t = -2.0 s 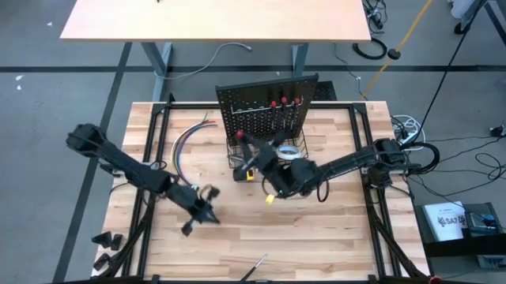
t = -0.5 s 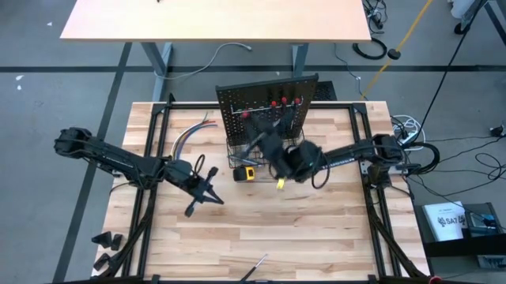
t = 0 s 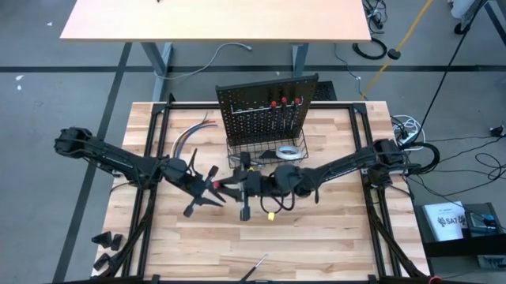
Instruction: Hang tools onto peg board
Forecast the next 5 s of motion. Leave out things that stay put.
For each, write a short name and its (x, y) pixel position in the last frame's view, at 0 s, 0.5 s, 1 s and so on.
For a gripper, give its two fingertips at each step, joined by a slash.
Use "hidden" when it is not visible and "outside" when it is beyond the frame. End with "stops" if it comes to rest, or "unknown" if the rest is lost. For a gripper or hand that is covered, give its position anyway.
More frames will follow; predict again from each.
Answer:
red-capped black screwdriver: (219, 190) (214, 198) (215, 193) (216, 194) (215, 196) (215, 193) (217, 183) (219, 178) (233, 160) (253, 131) (259, 121)
robot's left gripper: (225, 203)/(223, 207) (228, 198)/(223, 209) (226, 200)/(220, 211) (224, 204)/(223, 206) (224, 205)/(224, 206) (218, 195)/(218, 196) (223, 182)/(223, 183) (224, 179)/(224, 180) (222, 174)/(222, 183) stops
robot's right gripper: (213, 184)/(214, 181) (208, 194)/(208, 191) (209, 187)/(209, 183) (209, 186)/(209, 183) (207, 190)/(207, 182) (212, 195)/(212, 178) (210, 180)/(213, 164) (212, 170)/(212, 167) (223, 154)/(224, 151) (252, 114)/(255, 112) (258, 104)/(261, 103)

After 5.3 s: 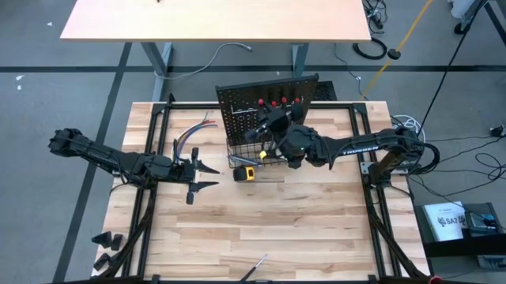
red-capped black screwdriver: (253, 269) (253, 269) (253, 269) (253, 269) (253, 269) (253, 269) (253, 269) (253, 269) (251, 252) (249, 228) (248, 214)
robot's left gripper: (219, 173)/(219, 183) (219, 173)/(219, 182) (219, 173)/(219, 182) (219, 173)/(219, 182) (219, 179)/(217, 189) (214, 198)/(209, 207) stops
robot's right gripper: (259, 102)/(261, 101) (259, 100)/(261, 99) (254, 104)/(266, 98) (253, 106)/(266, 99) (250, 120)/(263, 111) (240, 213)/(240, 197) (251, 257)/(247, 243) (261, 266)/(257, 256) (263, 264)/(260, 259) (258, 243)/(258, 243) (262, 215)/(262, 215)

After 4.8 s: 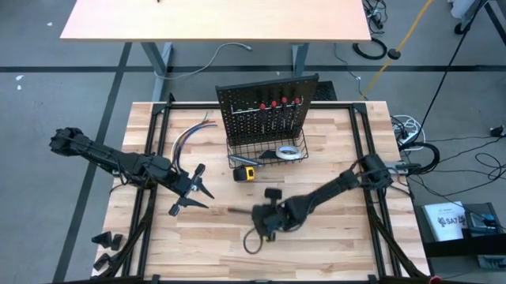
red-capped black screwdriver: (247, 212) (249, 219) (247, 222) (247, 223) (242, 218) (225, 209) (219, 207) (216, 207) (214, 207) stops
robot's left gripper: (214, 198)/(208, 208) (214, 198)/(208, 208) (214, 198)/(208, 208) (214, 198)/(208, 208) (214, 198)/(209, 207) (213, 199)/(208, 208) (210, 205)/(209, 205) (210, 207)/(210, 207) (214, 211)/(214, 211) stops
robot's right gripper: (260, 216)/(260, 216) (263, 219)/(263, 217) (242, 227)/(243, 218) (242, 226)/(243, 221) (236, 220)/(236, 218) (219, 205)/(219, 203) (217, 201)/(217, 199) (214, 201)/(214, 199) (212, 208)/(212, 206) stops

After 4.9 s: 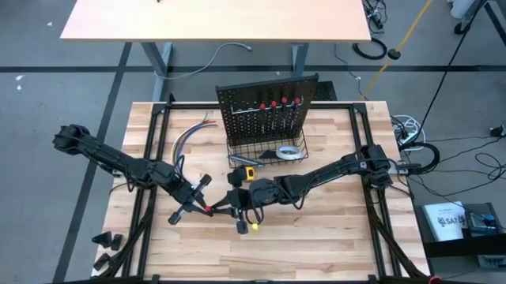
red-capped black screwdriver: (214, 211) (214, 211) (214, 211) (219, 218) (211, 261) stops
robot's left gripper: (214, 213)/(214, 213) (214, 213)/(214, 213) (214, 213)/(214, 213) (214, 213)/(214, 213) (199, 226)/(199, 226) (190, 254)/(190, 254) (188, 263)/(188, 263) (192, 260)/(192, 260) (192, 260)/(192, 260) (194, 258)/(194, 258) (197, 256)/(197, 256)
robot's right gripper: (212, 212)/(212, 209) (212, 212)/(211, 208) (211, 211)/(211, 209) (211, 213)/(210, 205) (221, 213)/(221, 213) (220, 256)/(220, 256) (207, 257)/(207, 257) (209, 253)/(209, 253) (208, 260)/(204, 255) (213, 259)/(207, 254) (215, 257)/(211, 252)

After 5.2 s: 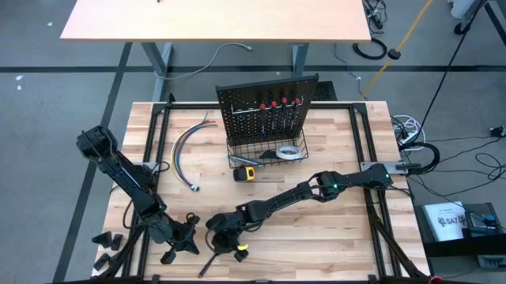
red-capped black screwdriver: (211, 260) (222, 248) (235, 237) (241, 233) (245, 231) (248, 229) (245, 227) (238, 220) (220, 208) (207, 200) (206, 198)
robot's left gripper: (197, 255)/(197, 255) (199, 251)/(199, 251) (200, 214)/(200, 214) (199, 197)/(199, 197) (196, 188)/(196, 190) (203, 185)/(200, 193) (203, 185)/(201, 193) (203, 185)/(201, 193) (199, 195)/(195, 203) (194, 198)/(194, 198) (197, 197)/(197, 197)
robot's right gripper: (220, 251)/(218, 249) (235, 240)/(235, 240) (250, 229)/(250, 229) (259, 217)/(259, 217) (252, 217)/(252, 217) (240, 231)/(239, 220) (242, 223)/(242, 216) (238, 219)/(239, 217) (208, 207)/(208, 204) (202, 196)/(202, 194) (201, 192)/(201, 190)

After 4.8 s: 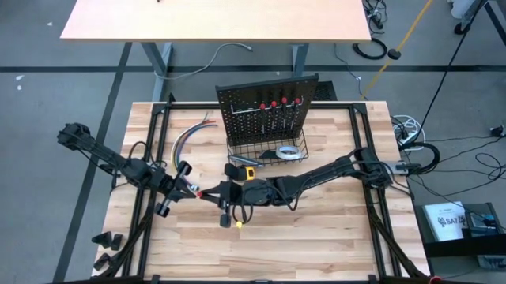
red-capped black screwdriver: (206, 198) (206, 198) (206, 199) (204, 200) (205, 199) (205, 199) (206, 199) (214, 189) (221, 179) (233, 154) (246, 126)
robot's right gripper: (201, 193)/(201, 191) (202, 193)/(203, 191) (202, 195)/(202, 193) (199, 197)/(200, 195) (200, 196)/(201, 193) (202, 194)/(202, 192) (203, 194)/(203, 192) (203, 190)/(203, 188) (214, 184)/(215, 181) (249, 131)/(251, 129) (246, 107)/(248, 105)

